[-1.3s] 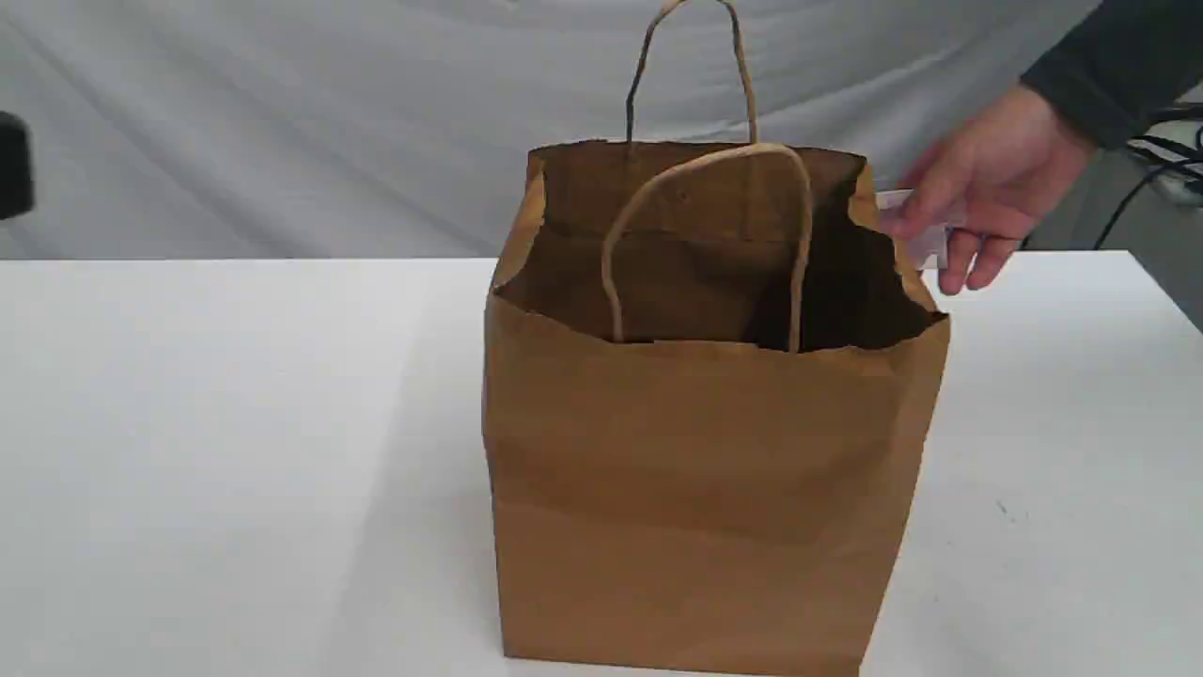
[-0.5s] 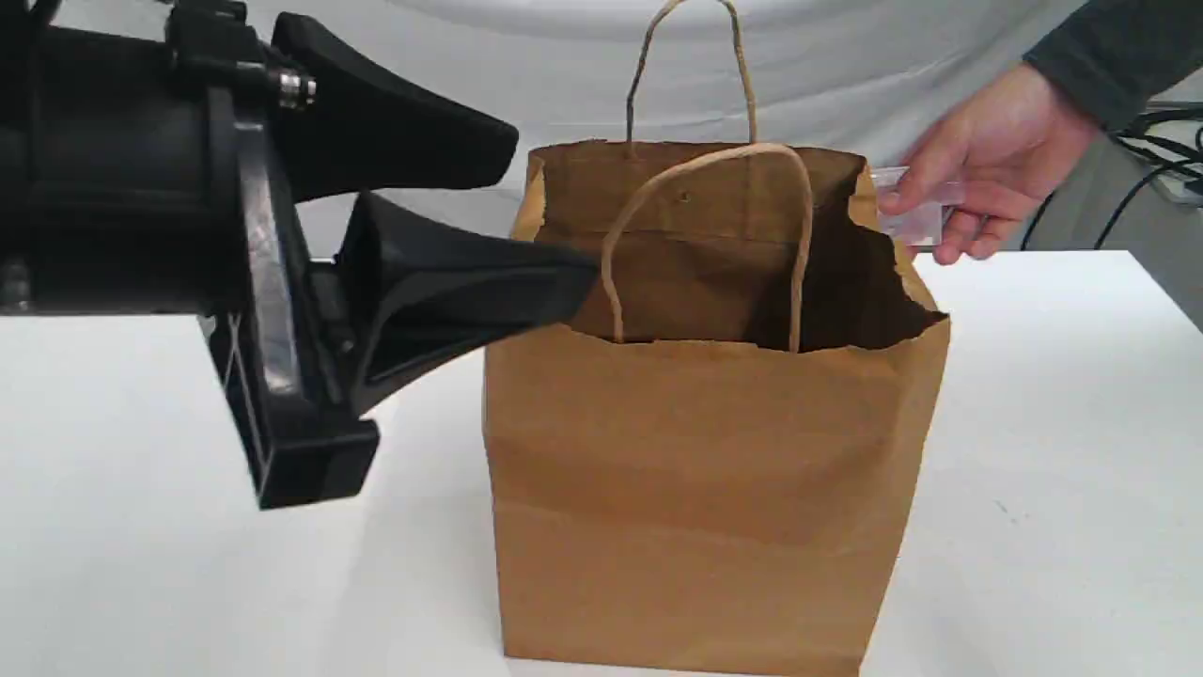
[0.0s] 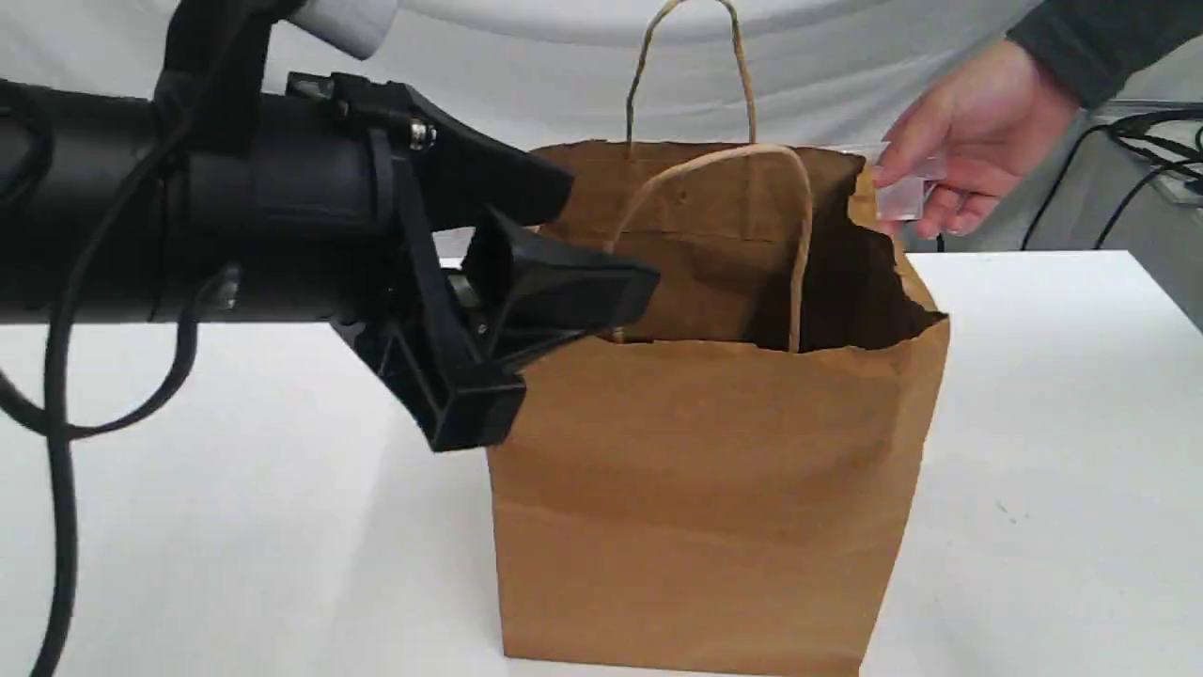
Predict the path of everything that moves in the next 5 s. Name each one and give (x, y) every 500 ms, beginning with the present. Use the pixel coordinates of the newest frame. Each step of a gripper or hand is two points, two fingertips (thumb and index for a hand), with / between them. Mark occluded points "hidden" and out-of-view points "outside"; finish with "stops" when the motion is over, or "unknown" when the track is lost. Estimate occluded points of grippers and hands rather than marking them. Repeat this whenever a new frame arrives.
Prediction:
brown paper bag: (709, 395) (709, 395) (709, 395) (709, 395) (709, 395) (709, 395) (709, 396) (706, 396) (677, 386) (590, 426) (521, 473)
small clear plastic cup: (899, 182) (905, 190) (911, 199) (915, 204) (912, 200) (910, 199) (903, 198) (896, 198) (888, 196) hidden hidden
left gripper: (656, 288)/(571, 192) (671, 266)/(609, 199) (686, 243)/(647, 207) (697, 226)/(677, 213) (697, 226)/(677, 213) (697, 226)/(677, 213) (702, 231)/(680, 217) (705, 235)/(682, 220) (705, 208)/(682, 193) (727, 144)/(705, 129) (731, 99)/(709, 85)
right gripper: outside outside outside outside outside (853, 132)/(867, 134) (802, 179)/(829, 177) (758, 212)/(793, 210) (758, 196)/(781, 201) (721, 234)/(740, 244) (674, 279)/(694, 288)
human hand: (876, 179)/(883, 152) (880, 188)/(888, 160) (884, 197)/(892, 168) (887, 204)/(894, 174) (884, 199)/(892, 168) (882, 197)/(891, 165) (877, 196)/(886, 167) (871, 196)/(880, 168) (870, 184)/(878, 179) (801, 89)/(811, 95) (726, 9)/(746, 9)

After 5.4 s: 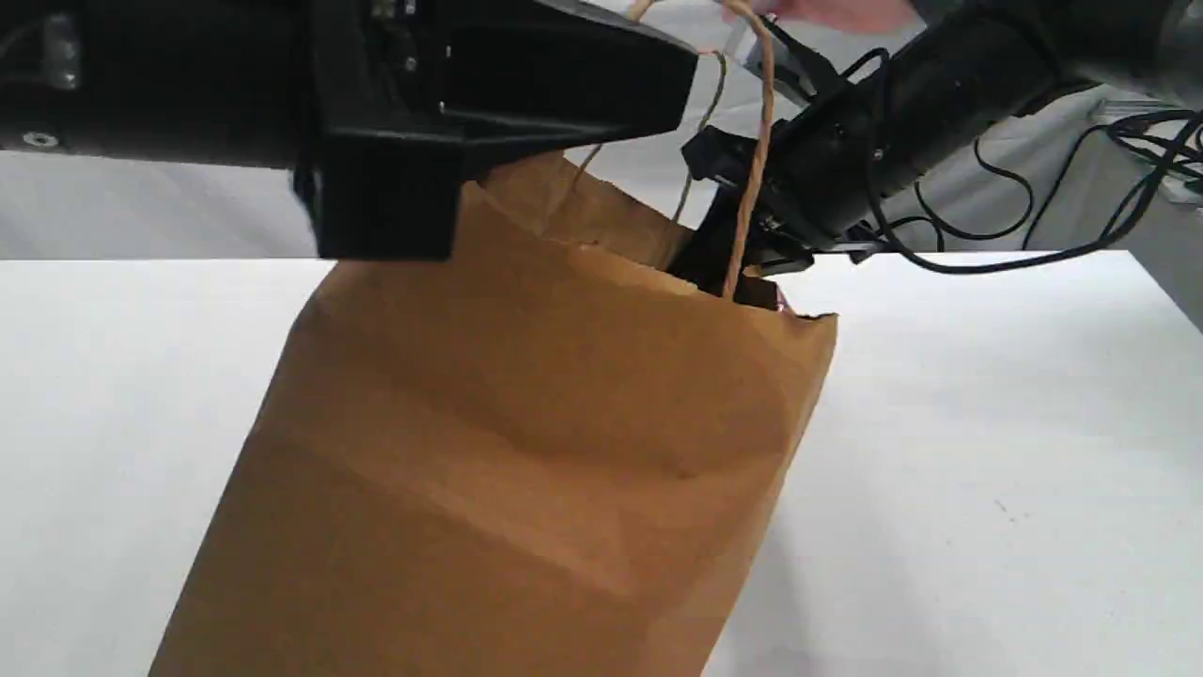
brown paper bag: (511, 470) (534, 434) (556, 399) (550, 401) (544, 404) stops
left gripper: (694, 83)/(671, 70) (643, 209)/(622, 196) (592, 335)/(573, 322) (523, 277)/(478, 243) (453, 219)/(383, 164) (383, 162)/(288, 85) (320, 200)/(236, 121) (302, 250)/(230, 177) (288, 250)/(236, 191) (254, 241)/(239, 218) outside
right gripper: (677, 280)/(697, 290) (680, 254)/(700, 260) (684, 228)/(703, 231) (683, 232)/(702, 236) (682, 236)/(701, 240) (680, 241)/(699, 244) (669, 242)/(689, 244) (672, 231)/(703, 231) (753, 152)/(816, 146) (855, 17)/(883, 13) outside

